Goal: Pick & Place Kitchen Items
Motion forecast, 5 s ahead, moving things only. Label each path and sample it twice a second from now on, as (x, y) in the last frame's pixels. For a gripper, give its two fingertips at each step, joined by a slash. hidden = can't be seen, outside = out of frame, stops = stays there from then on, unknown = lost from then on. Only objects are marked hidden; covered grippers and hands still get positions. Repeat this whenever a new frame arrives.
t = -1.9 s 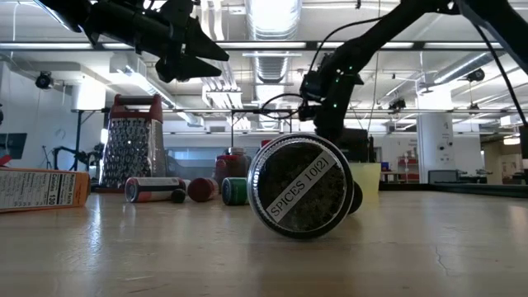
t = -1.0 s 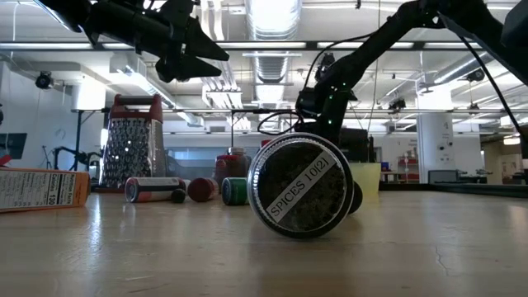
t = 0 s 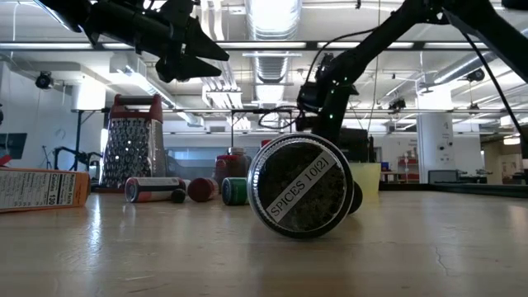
robot's left gripper: (221, 74)/(229, 59) (221, 74)/(228, 60) (224, 64)/(232, 48) (226, 60)/(232, 46) (222, 67)/(228, 50) (191, 58)/(203, 46) (186, 76)/(201, 65) (184, 124)/(198, 119) (181, 149)/(197, 145) (177, 165)/(192, 163) (172, 179)/(187, 179)
robot's right gripper: (316, 169)/(317, 169) (313, 117)/(313, 119) (355, 77)/(355, 78) (408, 56)/(408, 56) (423, 39)/(423, 39) stops

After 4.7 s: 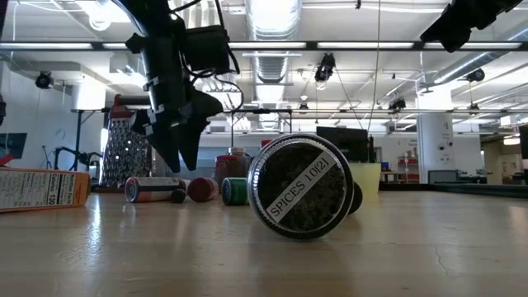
robot's left gripper: (175, 171)/(191, 169) (171, 183)/(186, 184) (173, 182)/(188, 183) (171, 184)/(187, 184) (174, 184)/(184, 184) (175, 185)/(184, 185) (171, 189)/(180, 190) (183, 152)/(189, 152) (179, 146)/(186, 146) (174, 167)/(190, 167) (146, 160)/(160, 159)

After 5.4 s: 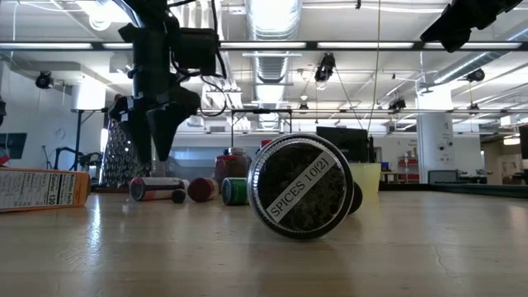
glue bottle with red nozzle: (159, 189) (159, 189) (159, 189) (157, 188) (172, 161) (210, 94) (248, 27) (281, 25) (304, 17) (313, 16) (316, 17)
robot's left gripper: (142, 161)/(161, 160) (138, 178)/(158, 177) (136, 192)/(155, 192) (139, 194)/(150, 195) (138, 189)/(148, 189) (187, 132)/(196, 127) (253, 54)/(256, 44) (290, 56)/(295, 47) (306, 41)/(313, 32) (316, 39)/(324, 30) (317, 40)/(324, 31)
robot's right gripper: (422, 41)/(422, 41) (422, 41)/(422, 41) (422, 41)/(422, 41) (422, 41)/(422, 41) (422, 41)/(422, 41) (397, 12)/(397, 12) (357, 12)/(357, 13) outside/(324, 11) outside/(311, 11) outside/(309, 4) outside/(309, 1)

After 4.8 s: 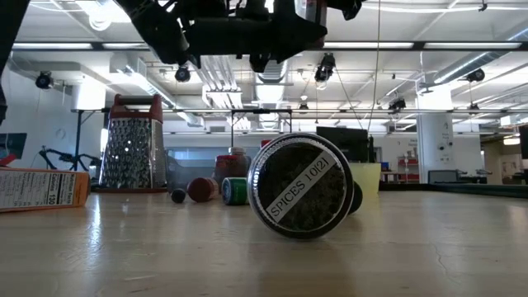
glue bottle with red nozzle: (316, 16) (317, 20) (321, 32) (348, 78) (354, 137) (350, 160) (350, 166) (351, 171) stops
robot's left gripper: (317, 40)/(324, 31) (317, 41)/(325, 32) (299, 60)/(318, 47) (269, 84)/(289, 80) (256, 99)/(276, 95) (252, 107)/(271, 106) (249, 111)/(268, 109) stops
robot's right gripper: outside/(309, 2) outside/(309, 1) (319, 9)/(318, 15) (347, 63)/(350, 66) (349, 120)/(354, 121) (344, 144)/(349, 144) (348, 152)/(353, 152) (350, 161)/(355, 161) (348, 158)/(357, 157) (348, 133)/(356, 132) (354, 81)/(361, 83)

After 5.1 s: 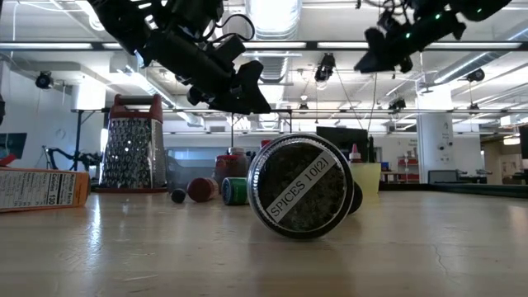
robot's left gripper: (249, 112)/(268, 109) (249, 111)/(269, 108) (250, 109)/(270, 106) (250, 109)/(270, 106) (251, 107)/(271, 103) (252, 102)/(272, 98) (229, 79)/(244, 73) (189, 81)/(199, 67) (171, 95)/(184, 81) stops
robot's right gripper: (354, 70)/(360, 73) (356, 18)/(356, 23) (341, 6)/(341, 8) (335, 1)/(335, 1) (317, 30)/(317, 30) (305, 41)/(305, 41) (376, 40)/(376, 40) (443, 55)/(443, 55) (474, 76)/(474, 76) (453, 74)/(453, 74) (410, 28)/(410, 28)

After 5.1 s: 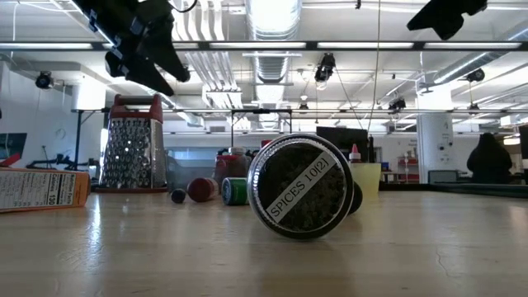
orange food box: (41, 190) (41, 190) (41, 190) (41, 190) (41, 190) (41, 190) (41, 190) (41, 190) (41, 190) (40, 188) (33, 181)
robot's left gripper: (172, 94)/(186, 81) (172, 92)/(188, 82) (170, 93)/(183, 77) (131, 107)/(144, 93) (144, 94)/(155, 80) (153, 87)/(172, 71) (155, 81)/(174, 64) (72, 94)/(110, 87) (47, 116)/(82, 120) (46, 146)/(79, 154) (40, 167)/(72, 174)
robot's right gripper: (409, 29)/(409, 29) (407, 31)/(407, 31) (446, 76)/(446, 76) (455, 67)/(455, 67) (482, 53)/(482, 53) (493, 46)/(493, 46) stops

